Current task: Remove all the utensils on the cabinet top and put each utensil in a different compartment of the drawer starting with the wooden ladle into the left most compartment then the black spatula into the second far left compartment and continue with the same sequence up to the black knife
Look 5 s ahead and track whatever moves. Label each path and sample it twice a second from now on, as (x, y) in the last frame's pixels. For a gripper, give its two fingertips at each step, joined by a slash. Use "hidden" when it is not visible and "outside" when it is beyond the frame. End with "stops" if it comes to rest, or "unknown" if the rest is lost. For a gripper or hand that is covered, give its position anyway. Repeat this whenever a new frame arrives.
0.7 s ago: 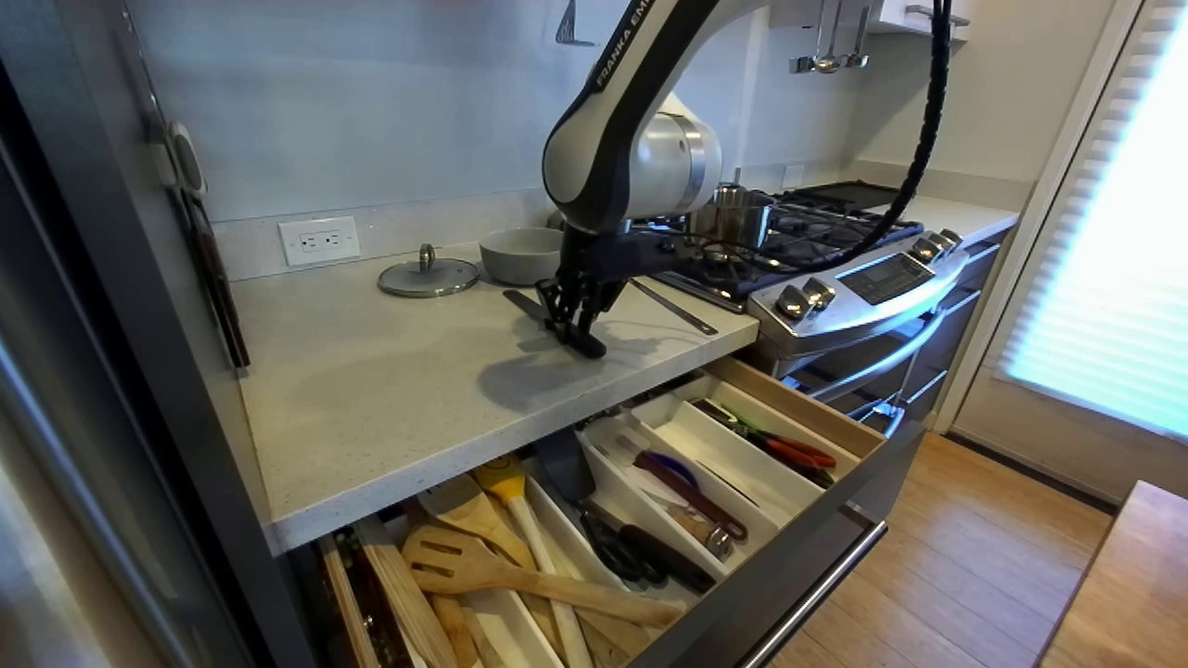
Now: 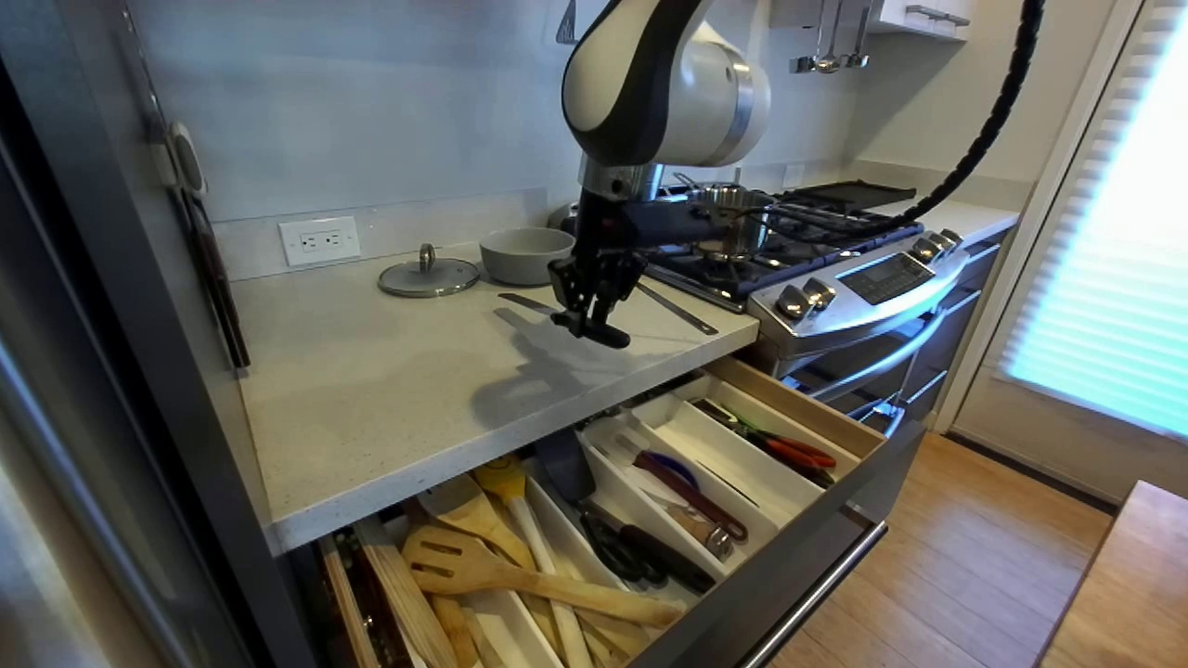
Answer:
black knife: (566, 319) (667, 337) (767, 355) (858, 372) (815, 386) (787, 403) (764, 420) (753, 437) (753, 451) stops
gripper: (594, 330)/(576, 335) (668, 337)/(650, 341) (788, 361)/(772, 363) (863, 382)/(849, 386) (843, 385)/(831, 394) (817, 406)/(804, 414) (796, 425)/(781, 433) (775, 443)/(760, 452) (772, 456)/(758, 465) (768, 461)/(752, 471) (764, 416)/(725, 438)

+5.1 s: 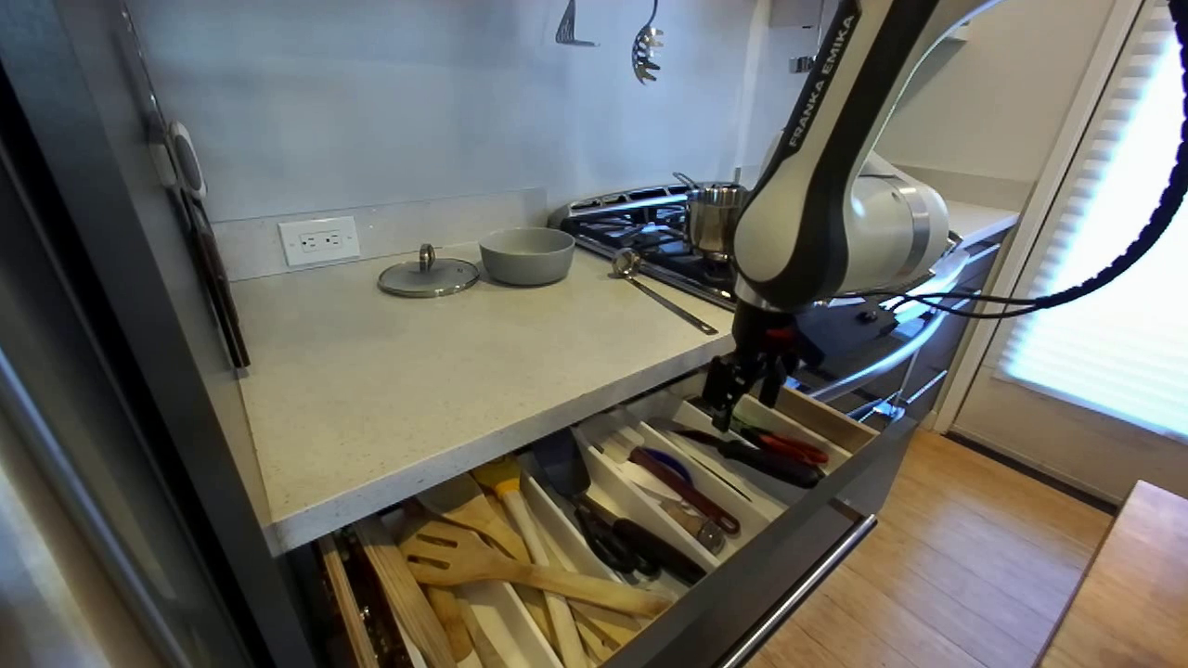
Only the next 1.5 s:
gripper: (762, 404)/(720, 427) (760, 346)/(715, 365) (777, 277)/(725, 289) (799, 218)/(738, 224)

